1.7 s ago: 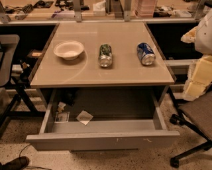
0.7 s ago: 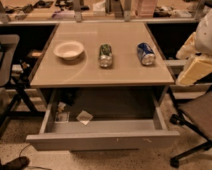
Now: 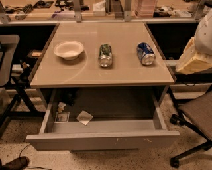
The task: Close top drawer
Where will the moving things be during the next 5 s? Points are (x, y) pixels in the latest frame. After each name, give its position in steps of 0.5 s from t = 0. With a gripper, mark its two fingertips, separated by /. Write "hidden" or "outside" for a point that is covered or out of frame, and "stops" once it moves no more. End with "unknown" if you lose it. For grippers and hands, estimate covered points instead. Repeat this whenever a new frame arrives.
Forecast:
robot gripper: (177, 71)/(176, 68) (178, 72)/(178, 69) (185, 83)/(185, 79) (188, 114)/(187, 110) (186, 130)/(186, 126) (181, 140)/(181, 136) (173, 151)/(173, 147) (166, 158)/(166, 155) (156, 155)/(156, 152) (145, 150)/(146, 147) (140, 144)/(140, 141)

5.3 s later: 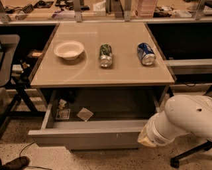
grey top drawer: (104, 115) (104, 114) (104, 112) (104, 108) stops
robot gripper: (138, 141)/(139, 138) (138, 141)/(139, 138) (138, 149)/(141, 131) (138, 161)/(145, 120) (137, 158)/(144, 121) (137, 148)/(140, 131) (138, 141)/(139, 138) (135, 135)/(135, 133) (130, 129)/(131, 126) (129, 126)/(129, 124) (127, 124)/(128, 121)

